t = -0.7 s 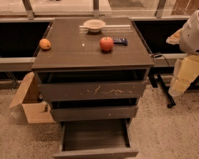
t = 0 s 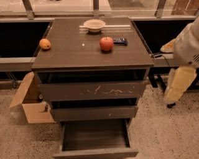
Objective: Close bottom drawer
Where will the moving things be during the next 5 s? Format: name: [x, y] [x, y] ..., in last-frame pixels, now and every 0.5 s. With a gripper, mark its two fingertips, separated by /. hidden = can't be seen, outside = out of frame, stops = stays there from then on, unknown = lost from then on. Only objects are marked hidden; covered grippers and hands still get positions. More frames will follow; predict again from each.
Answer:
robot gripper with yellow fingers: [161, 50]/[167, 102] [150, 67]/[157, 116] [139, 83]/[147, 130] [134, 96]/[144, 139] [130, 109]/[140, 149] [125, 119]/[136, 156] [123, 123]/[133, 158] [120, 130]/[130, 158] [117, 140]/[125, 158] [115, 150]/[122, 158] [113, 158]/[121, 158]

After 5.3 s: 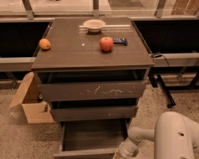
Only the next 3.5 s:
gray wooden drawer: [95, 140] [95, 140] [95, 140] [95, 137] [95, 134] [95, 133] [95, 132] [95, 130]
robot gripper with yellow fingers: [113, 158]/[121, 158] [112, 158]/[120, 158] [111, 158]/[120, 158] [111, 150]/[120, 158] [111, 143]/[122, 158] [112, 141]/[119, 157] [113, 138]/[119, 156] [114, 134]/[122, 156]

